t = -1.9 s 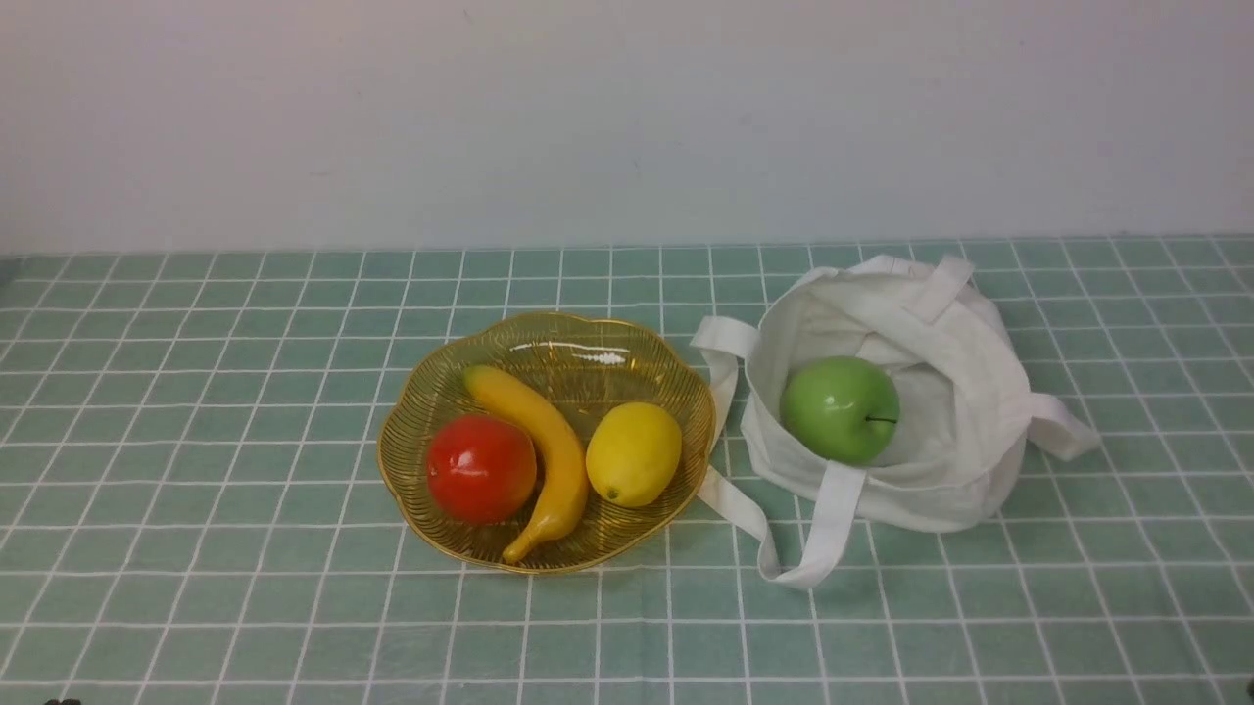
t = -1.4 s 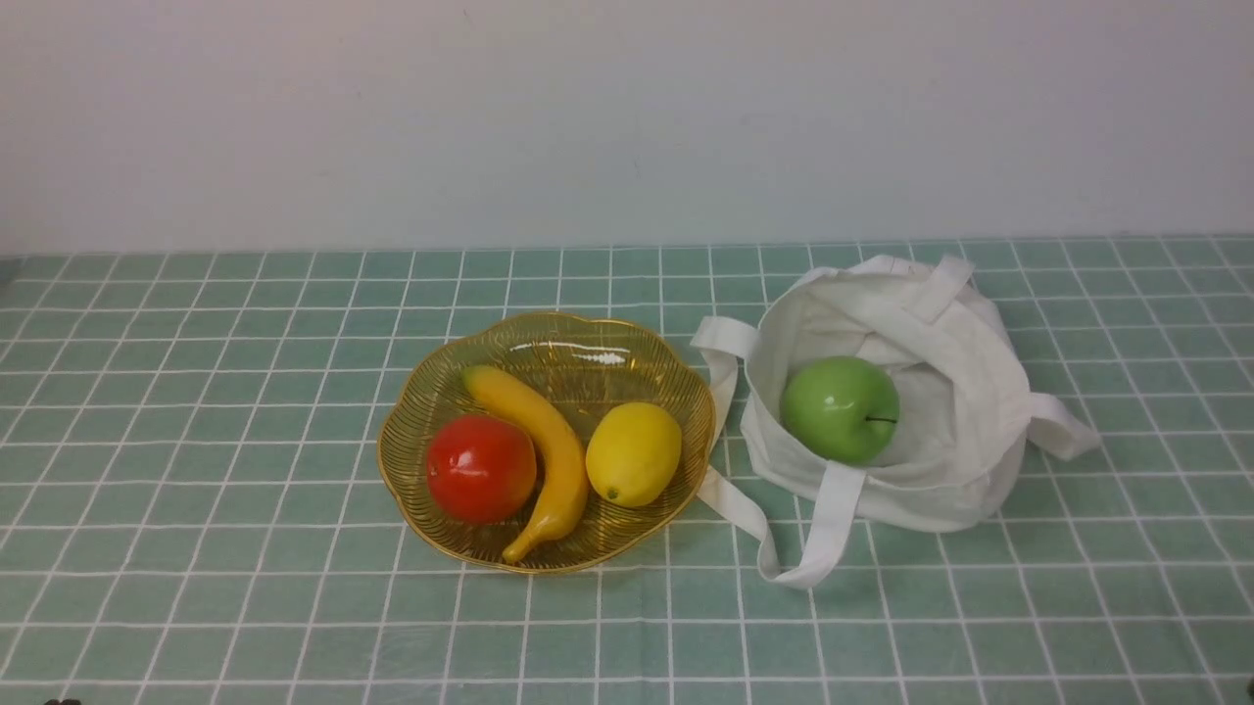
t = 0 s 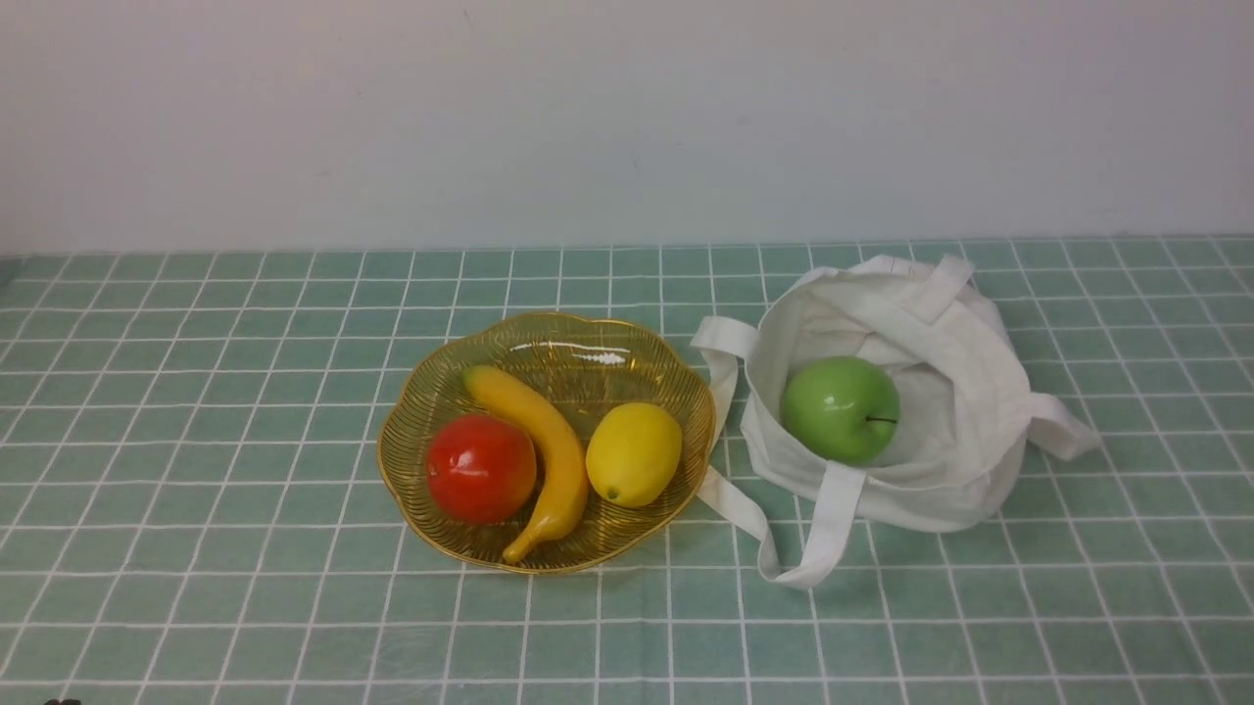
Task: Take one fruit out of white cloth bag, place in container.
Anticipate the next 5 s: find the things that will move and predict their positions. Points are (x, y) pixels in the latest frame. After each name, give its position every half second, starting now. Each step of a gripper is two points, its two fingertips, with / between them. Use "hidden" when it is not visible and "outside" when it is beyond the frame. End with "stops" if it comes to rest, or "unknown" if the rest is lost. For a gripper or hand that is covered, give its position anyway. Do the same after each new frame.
green apple: (841, 411) (841, 411) (841, 411) (841, 411) (841, 411) (854, 378) (869, 340) (703, 362) (586, 388) (598, 386) (608, 380)
red round fruit: (482, 468) (482, 468) (482, 468) (482, 468) (482, 468) (482, 468) (482, 468) (482, 468) (466, 460) (451, 452) (452, 457)
robot's right gripper: outside outside (1074, 559)/(1074, 559) (919, 391)/(927, 390) (830, 371)/(897, 352) (813, 416)/(886, 398) (838, 375)/(912, 352) (667, 277)/(753, 262) (555, 397)/(630, 361) (558, 381)/(642, 341) (641, 286)/(709, 248)

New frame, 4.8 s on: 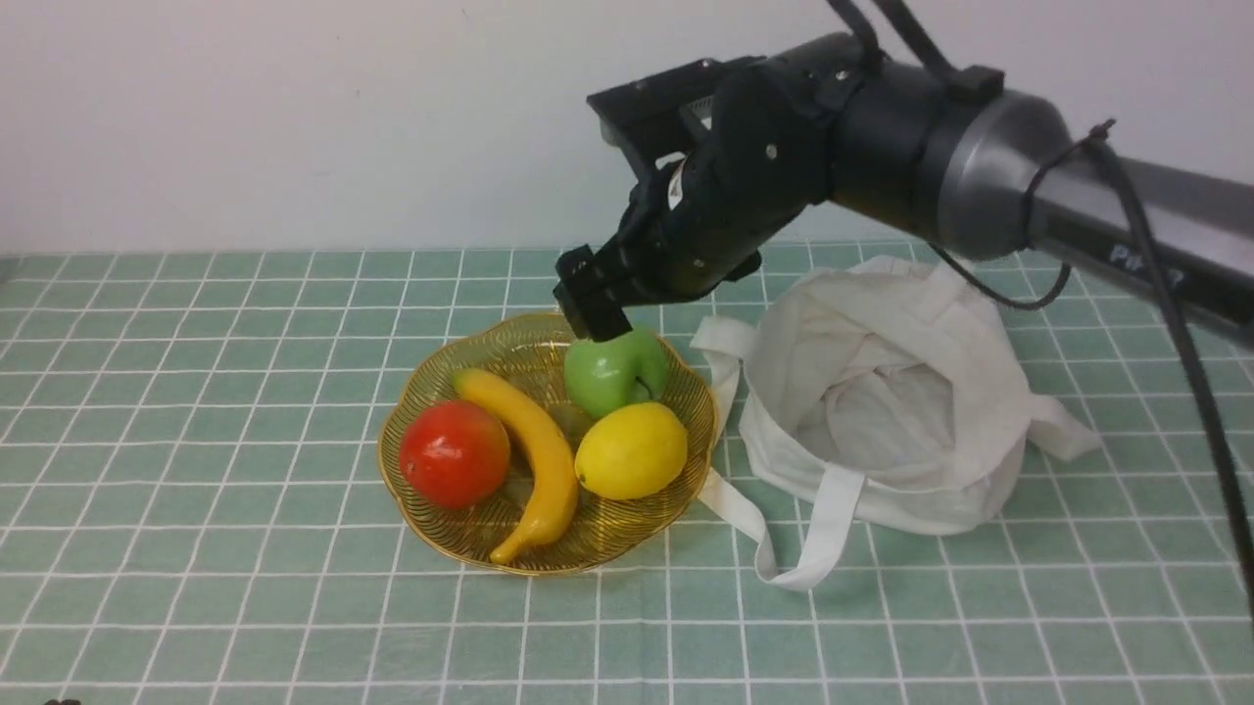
robot's right gripper: (581, 319)/(669, 276) (768, 135)/(781, 128) (1066, 337)/(1066, 337) (1017, 426)/(1017, 426) (1018, 458)/(1018, 458) (1052, 443)/(1052, 443) outside outside outside outside outside

